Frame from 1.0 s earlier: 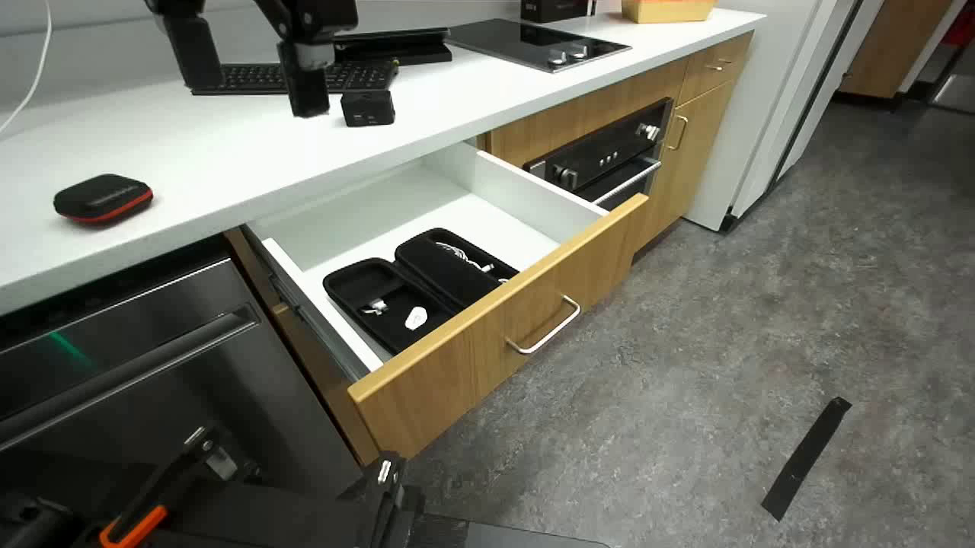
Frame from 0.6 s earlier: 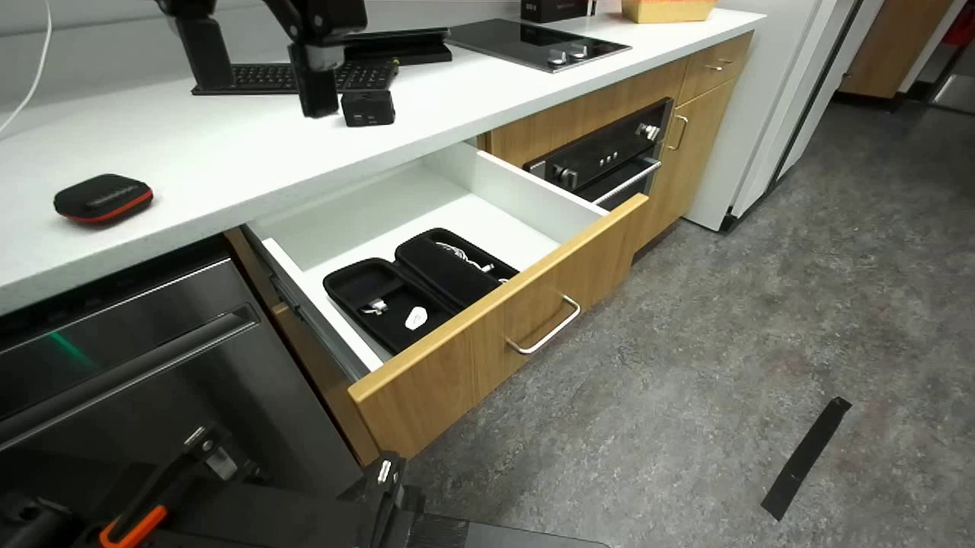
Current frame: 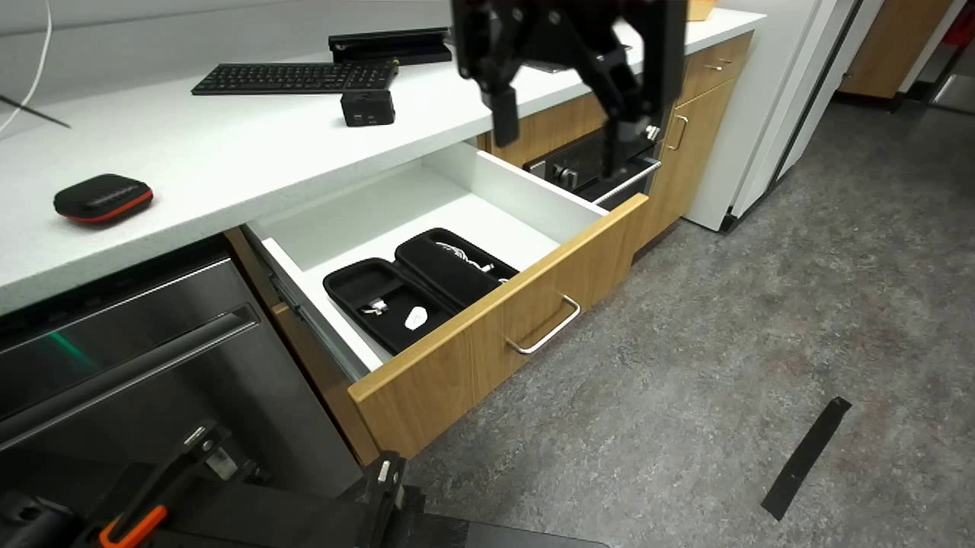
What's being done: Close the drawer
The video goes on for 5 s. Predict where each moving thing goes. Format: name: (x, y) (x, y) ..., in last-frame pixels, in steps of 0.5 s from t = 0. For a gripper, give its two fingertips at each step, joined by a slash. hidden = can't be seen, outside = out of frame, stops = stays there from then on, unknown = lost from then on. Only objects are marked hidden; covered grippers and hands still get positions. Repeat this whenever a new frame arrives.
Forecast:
wooden drawer with metal handle: (451, 286) (451, 286) (451, 286) (451, 286) (446, 283) (424, 267) (392, 244) (384, 237) (384, 237) (372, 228) (358, 216)
black robot gripper: (506, 143)/(611, 174) (596, 237)/(689, 281) (599, 236)/(687, 279) (622, 284)/(689, 330) (607, 306)/(657, 350) (570, 292)/(611, 331) (529, 265)/(569, 297) (516, 258)/(556, 288) (512, 259)/(553, 288) (486, 249)/(526, 276) (456, 237)/(495, 263)

